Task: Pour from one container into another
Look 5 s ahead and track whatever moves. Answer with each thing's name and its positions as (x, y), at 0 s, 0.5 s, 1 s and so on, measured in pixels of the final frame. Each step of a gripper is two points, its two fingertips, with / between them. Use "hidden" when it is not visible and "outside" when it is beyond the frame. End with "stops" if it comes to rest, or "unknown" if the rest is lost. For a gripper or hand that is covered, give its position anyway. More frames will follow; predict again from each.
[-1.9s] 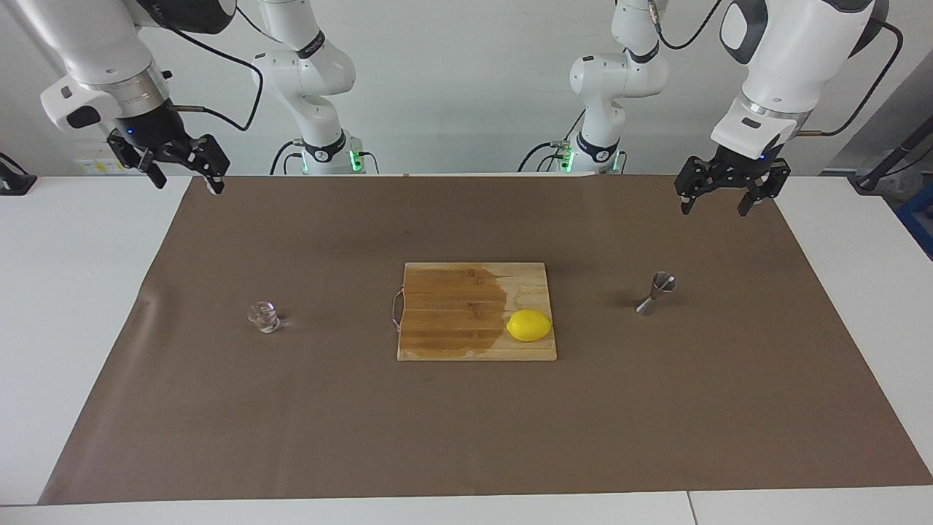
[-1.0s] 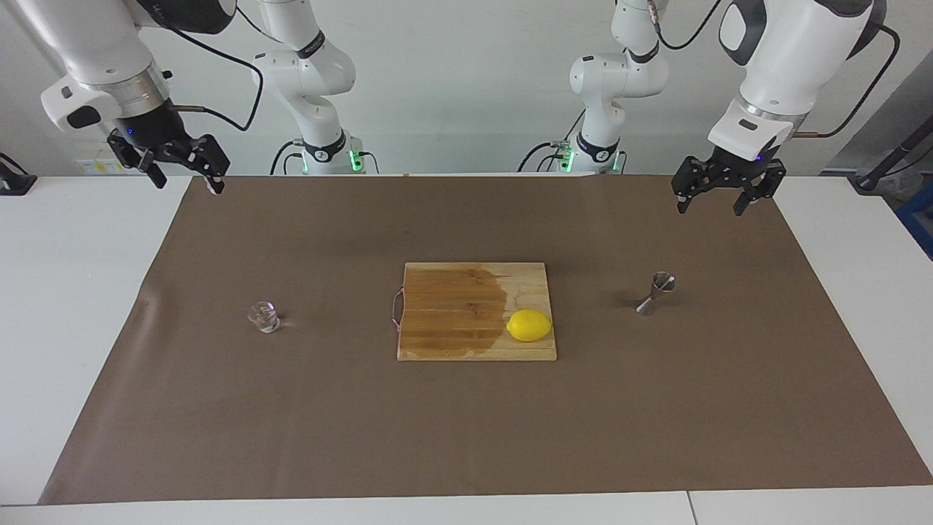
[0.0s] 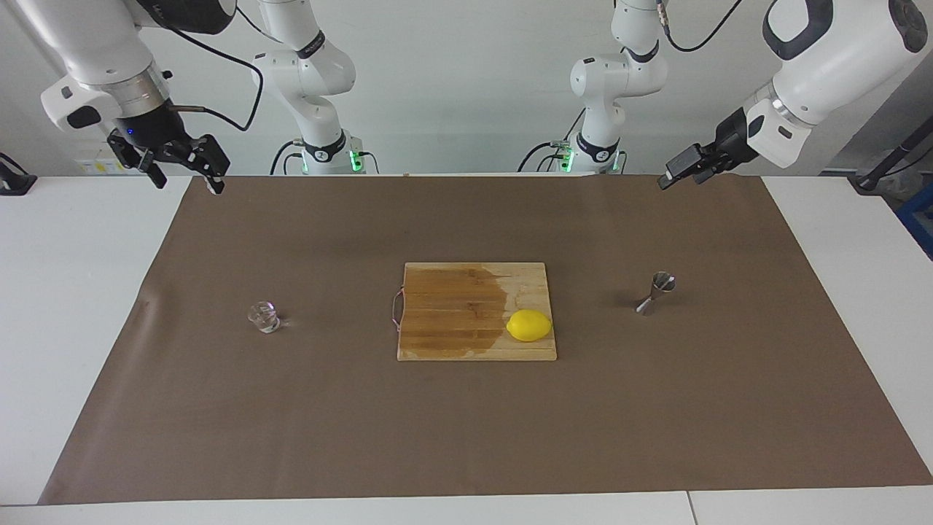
robot's left gripper: (665, 184)/(698, 180) (670, 200)/(686, 184) (677, 220)/(679, 193) (684, 233)/(680, 202) (676, 250)/(669, 215) (679, 261)/(669, 225) (677, 270)/(664, 234) (672, 282)/(659, 246) (679, 296)/(665, 259) (676, 303)/(662, 266) (672, 302)/(660, 266)

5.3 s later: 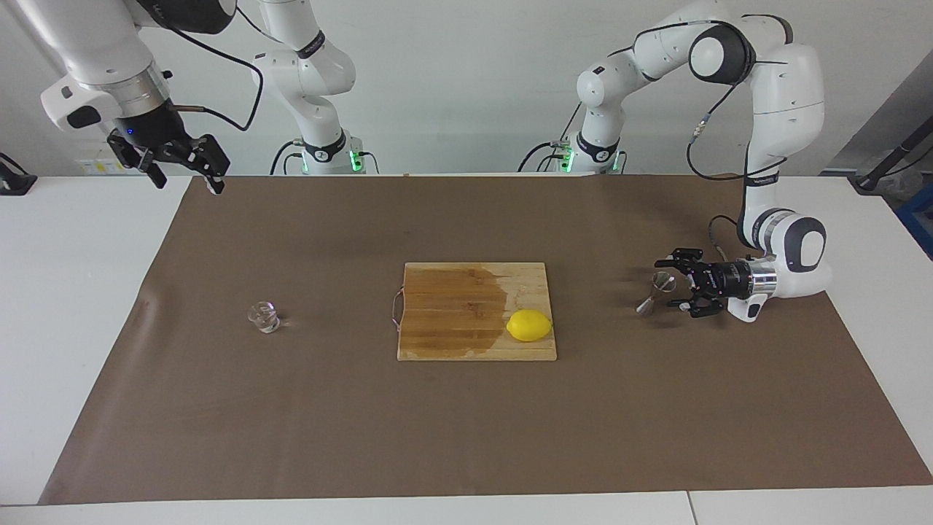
metal jigger: (656, 293) (656, 293) (656, 293) (656, 293) (656, 293) (656, 293) (655, 293) (654, 293) (651, 293) (644, 292) (622, 284)
robot's left gripper: (671, 303)/(659, 267) (667, 305)/(654, 270) (665, 306)/(653, 270) (672, 305)/(658, 270) (671, 305)/(658, 269) (672, 304)/(659, 269) (667, 299)/(658, 275) (665, 297)/(658, 278) (662, 296)/(655, 277) (656, 295)/(650, 275) (634, 284)/(628, 263)

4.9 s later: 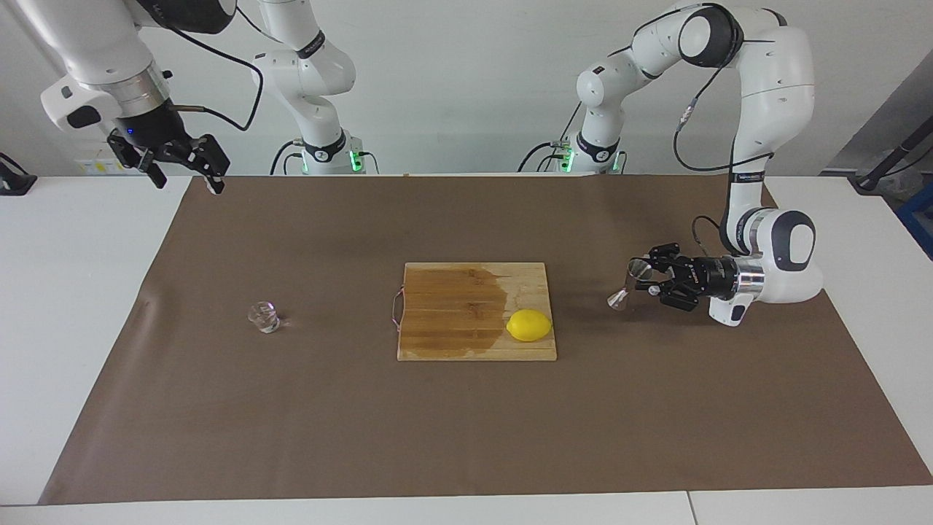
metal jigger: (630, 284) (577, 281) (519, 276) (489, 279) (479, 285) (477, 291) stops
robot's left gripper: (640, 285)/(634, 265) (584, 281)/(580, 260) (518, 275)/(517, 254) (488, 282)/(487, 261) (480, 287)/(480, 268) (477, 293)/(477, 275) (472, 293)/(472, 273) (477, 302)/(477, 266) (494, 306)/(494, 272) (543, 287)/(548, 257) (590, 249)/(606, 228)
robot's right gripper: (164, 184)/(218, 189) (164, 184)/(218, 189) (164, 184)/(218, 189) (164, 184)/(218, 189) (164, 184)/(218, 189) (164, 184)/(218, 189) (164, 184)/(218, 189) (164, 184)/(218, 189) (164, 184)/(218, 189) (164, 184)/(218, 189) (156, 202)/(212, 196)

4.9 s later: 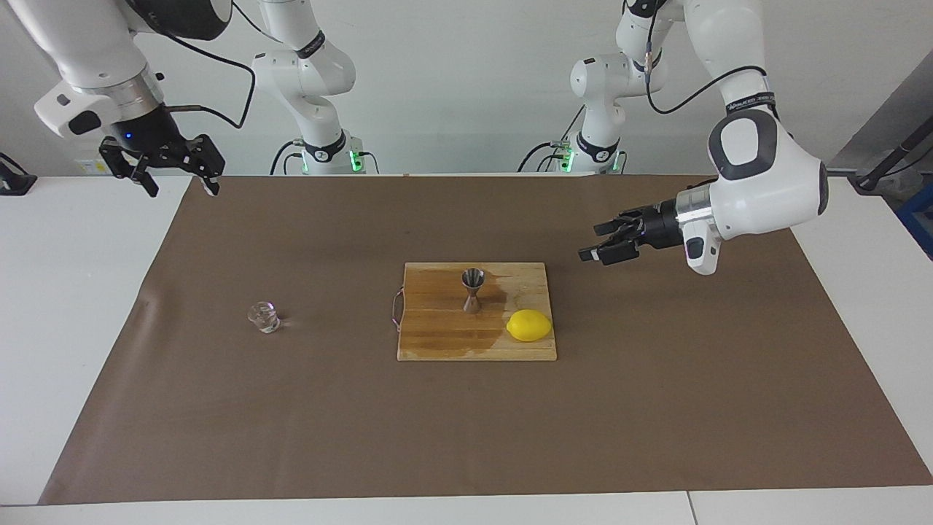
robot's left gripper: (584, 254)/(598, 232) (628, 228)/(658, 221) (651, 213)/(697, 216) (652, 217)/(702, 223) (670, 213)/(722, 220) (697, 210)/(748, 219) (686, 214)/(735, 212) (680, 208)/(728, 208) (662, 206)/(710, 208) (671, 207)/(719, 208) (671, 207)/(719, 208)
robot's right gripper: (157, 194)/(214, 192) (165, 238)/(212, 217) (180, 284)/(216, 252) (214, 312)/(242, 276) (239, 319)/(257, 282) (249, 329)/(266, 293) (251, 333)/(268, 296) (254, 336)/(271, 299) (259, 339)/(275, 304) (265, 335)/(276, 313) (264, 337)/(274, 318)

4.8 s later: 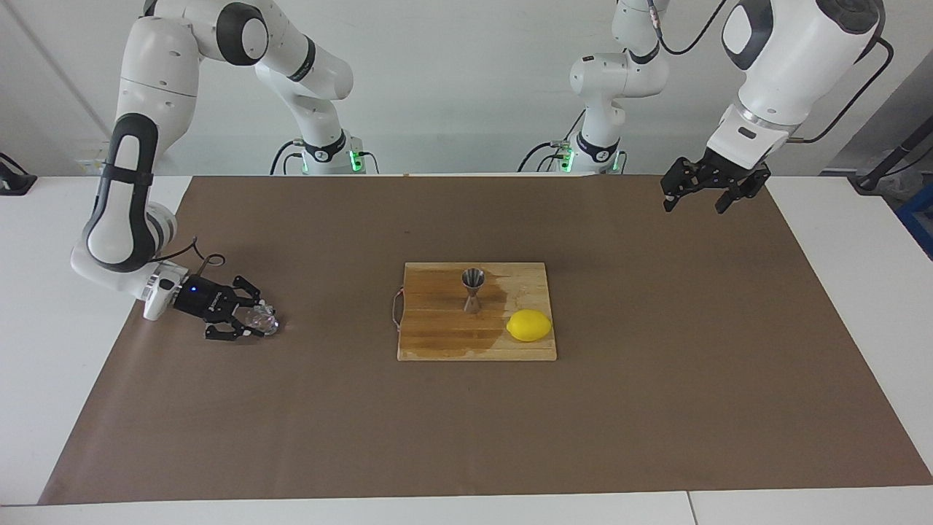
small clear glass: (262, 319) (261, 325) (292, 310) (357, 307) (419, 295) (436, 278) (443, 268) (446, 266) stops
robot's left gripper: (671, 207)/(719, 208) (671, 207)/(719, 208) (671, 207)/(719, 208) (671, 207)/(719, 208) (671, 207)/(719, 208) (671, 207)/(719, 208) (671, 207)/(719, 208) (671, 207)/(719, 208) (683, 206)/(731, 206) (693, 204)/(742, 203) (692, 204)/(741, 203)
robot's right gripper: (265, 335)/(274, 316) (264, 342)/(274, 322) (297, 327)/(306, 307) (364, 326)/(371, 306) (424, 314)/(429, 294) (435, 298)/(440, 277) (445, 286)/(450, 266) stops

